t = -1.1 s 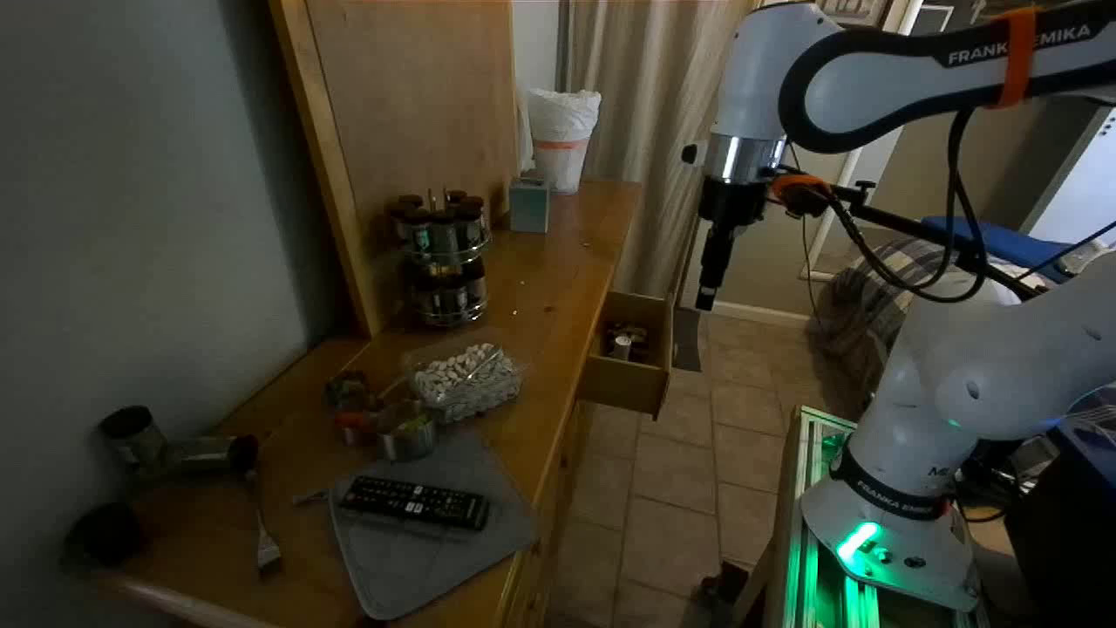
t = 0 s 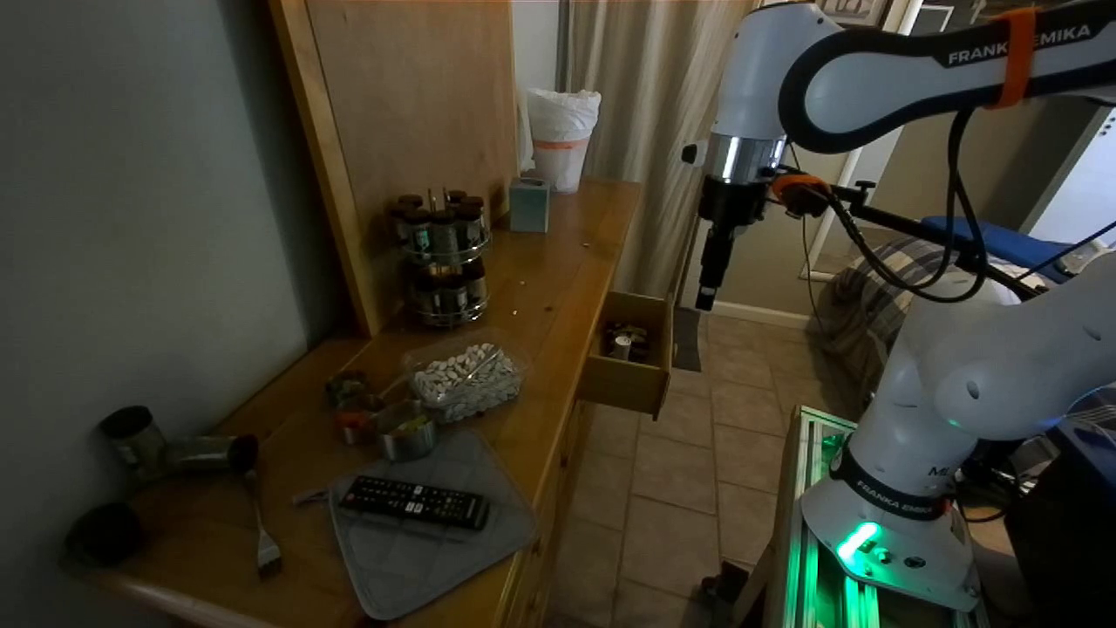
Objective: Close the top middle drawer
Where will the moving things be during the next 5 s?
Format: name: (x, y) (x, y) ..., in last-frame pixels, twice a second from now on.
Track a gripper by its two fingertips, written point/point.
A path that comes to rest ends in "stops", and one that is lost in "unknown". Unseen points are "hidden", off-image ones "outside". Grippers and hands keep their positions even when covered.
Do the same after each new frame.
gripper: (708, 283)/(702, 306) (698, 283)/(691, 306) (667, 295)/(662, 319) (670, 298)/(668, 320) (688, 298)/(685, 318) (704, 302)/(699, 322) (703, 302)/(698, 322) (705, 312)/(701, 332) (696, 319)/(693, 339) (682, 328)/(680, 348) (676, 333)/(675, 352)

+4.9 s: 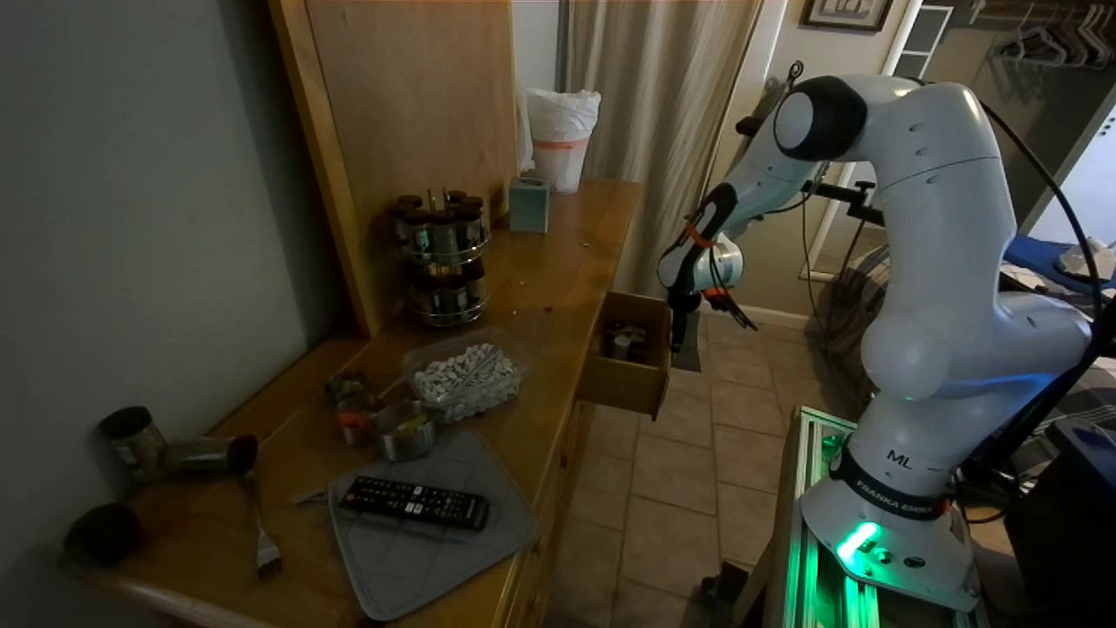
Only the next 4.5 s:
wooden drawer: (623, 354) (607, 351) (582, 348) (565, 345) stops
gripper: (677, 332)/(676, 351) (662, 333)/(661, 350) (635, 328)/(632, 346) (610, 327)/(602, 345) (597, 326)/(588, 342) (596, 326)/(587, 342) (632, 309)/(620, 327) (690, 303)/(679, 322) (717, 296)/(706, 314) (714, 266)/(703, 282)

